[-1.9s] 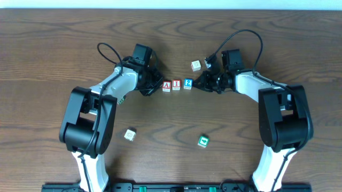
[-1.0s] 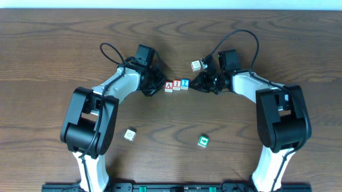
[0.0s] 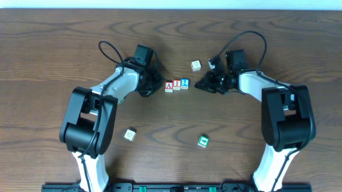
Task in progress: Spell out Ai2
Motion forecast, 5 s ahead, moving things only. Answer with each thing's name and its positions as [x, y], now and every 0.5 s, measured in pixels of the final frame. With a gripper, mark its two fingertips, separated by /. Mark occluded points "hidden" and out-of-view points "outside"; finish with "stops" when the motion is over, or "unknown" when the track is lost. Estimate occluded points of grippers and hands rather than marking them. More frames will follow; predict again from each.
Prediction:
robot's left gripper: [160, 86]/[160, 86] [156, 93]/[156, 93] [167, 96]/[168, 96] [167, 95]/[168, 95] [169, 92]/[170, 92] [169, 93]/[170, 93] [168, 93]/[169, 93] [151, 82]/[152, 82] [121, 74]/[141, 67] [102, 85]/[130, 83] [106, 106]/[131, 101]
robot's right gripper: [196, 86]/[196, 86] [206, 79]/[206, 79] [208, 67]/[208, 67] [208, 67]/[208, 67] [208, 69]/[208, 69] [208, 71]/[208, 71] [209, 72]/[209, 72] [204, 75]/[204, 75] [193, 78]/[213, 80] [222, 103]/[249, 94] [226, 139]/[252, 133]

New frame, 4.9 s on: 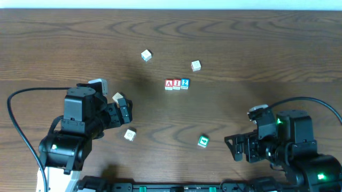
robot's left gripper: [106, 106]/[131, 102] [102, 108]/[129, 104] [85, 117]/[114, 120] [93, 124]/[119, 127] stops
robot's right gripper: [226, 139]/[252, 133] [226, 139]/[252, 133] [226, 139]/[253, 133] [226, 139]/[253, 133] [226, 139]/[253, 133] [226, 139]/[253, 133] [232, 121]/[261, 111] [232, 137]/[259, 129] [229, 140]/[255, 132] stops

